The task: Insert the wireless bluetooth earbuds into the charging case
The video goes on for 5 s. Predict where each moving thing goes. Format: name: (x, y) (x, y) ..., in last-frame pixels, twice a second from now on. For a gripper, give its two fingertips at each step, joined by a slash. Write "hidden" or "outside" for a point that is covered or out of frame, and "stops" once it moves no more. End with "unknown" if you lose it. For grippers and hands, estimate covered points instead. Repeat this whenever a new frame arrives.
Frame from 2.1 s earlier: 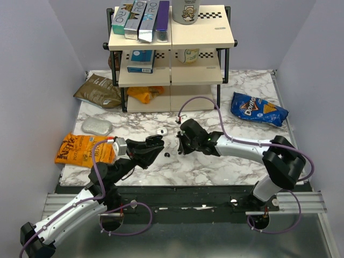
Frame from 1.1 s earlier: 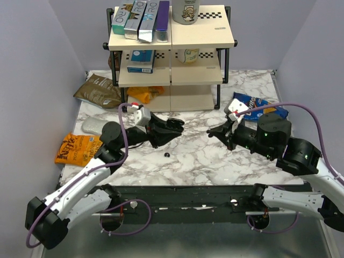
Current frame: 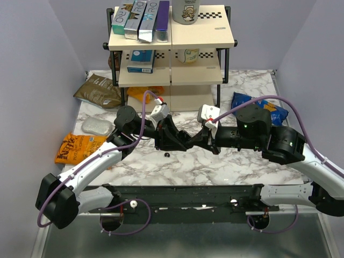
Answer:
black charging case: (184, 137) (185, 139) (185, 139) (185, 139) (185, 139) (184, 139) (184, 142) (162, 143) (151, 142) stops
robot's left gripper: (189, 144)/(187, 148) (189, 146)/(188, 150) (189, 146)/(188, 151) (189, 146)/(188, 151) (189, 146)/(188, 151) (190, 145)/(189, 149) (188, 147)/(187, 152) (168, 145)/(169, 150) (158, 143)/(160, 147) stops
robot's right gripper: (189, 141)/(189, 141) (185, 135)/(185, 135) (184, 137)/(184, 137) (182, 137)/(182, 137) (181, 136)/(181, 136) (180, 139)/(184, 129) (198, 119)/(206, 111) (183, 153)/(188, 149) (166, 150)/(171, 146) (168, 150)/(174, 145) (167, 153)/(173, 148)

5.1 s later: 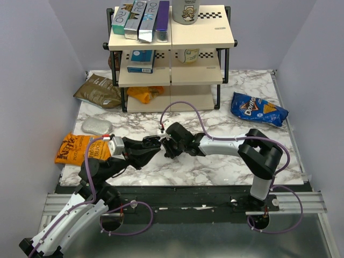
robot's right gripper: (167, 153)/(173, 148) (166, 155)/(172, 149) (165, 156)/(170, 151) (164, 160)/(170, 154) (164, 159)/(170, 154) (166, 157)/(172, 152) (165, 155)/(171, 150) (164, 154)/(170, 149) (165, 154)/(171, 149) (164, 155)/(170, 150) (162, 159)/(166, 155)

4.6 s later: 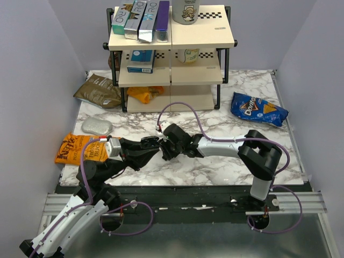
black charging case: (150, 142) (150, 142) (150, 142) (150, 142) (150, 142) (150, 142) (150, 142) (150, 142) (150, 142) (153, 139) (171, 134)
black earbud: (164, 157) hidden hidden hidden (167, 160) (167, 160) (166, 160) (165, 159) (166, 159) (180, 143) (201, 138)
robot's left gripper: (157, 143)/(159, 148) (157, 143)/(159, 148) (157, 143)/(159, 148) (157, 143)/(159, 148) (157, 143)/(159, 148) (157, 143)/(159, 148) (157, 143)/(159, 148) (157, 143)/(159, 148) (156, 143)/(159, 148) (157, 142)/(159, 147) (179, 135)/(180, 140)
robot's right gripper: (164, 155)/(169, 150) (162, 159)/(166, 155) (161, 160)/(168, 153) (168, 159)/(175, 154) (169, 160)/(176, 156) (167, 158)/(174, 154) (166, 157)/(169, 155) (165, 157)/(167, 156) (166, 156)/(166, 156) (180, 140)/(180, 140) (210, 131)/(210, 131)

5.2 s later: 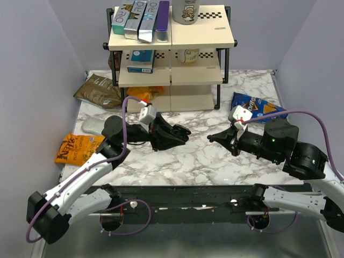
black charging case: (181, 132) (185, 138) (185, 141) (183, 142) (183, 142) (183, 142) (182, 141) (184, 141) (184, 141) (183, 144) (181, 140)
black earbud: (210, 139) (203, 144) (193, 148) (188, 148) (187, 148) (184, 147) hidden hidden hidden hidden hidden
robot's left gripper: (186, 136)/(185, 141) (189, 145)/(188, 149) (188, 148)/(187, 152) (188, 149)/(186, 154) (187, 149)/(185, 154) (187, 149)/(185, 154) (187, 149)/(186, 153) (187, 148)/(186, 152) (188, 147)/(187, 152) (187, 149)/(186, 154) (185, 144)/(185, 149)
robot's right gripper: (212, 136)/(212, 136) (207, 142)/(207, 142) (194, 146)/(194, 146) (190, 145)/(190, 145) (189, 146)/(189, 146) (187, 146)/(187, 146) (186, 146)/(187, 144) (191, 139)/(193, 133) (184, 137)/(186, 131) (189, 124)/(193, 120) (184, 130)/(188, 125)

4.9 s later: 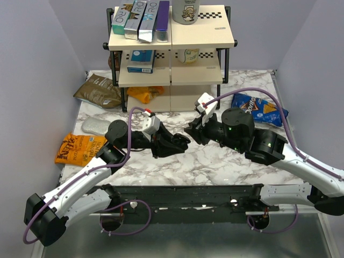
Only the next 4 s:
black charging case: (181, 140) (180, 141) (185, 133) (187, 129) (185, 131) (184, 132) (182, 132) stops
robot's left gripper: (185, 145)/(185, 150) (185, 142)/(185, 147) (186, 132)/(188, 136) (189, 136)/(192, 136) (190, 132)/(194, 132) (188, 132)/(195, 132) (180, 133)/(188, 133) (165, 123)/(181, 123) (134, 123)/(151, 118)
robot's right gripper: (185, 129)/(189, 124) (182, 133)/(185, 128) (204, 123)/(212, 117) (205, 135)/(214, 131) (205, 138)/(214, 134) (206, 138)/(215, 134) (206, 138)/(215, 134) (206, 138)/(215, 134) (208, 138)/(219, 133)

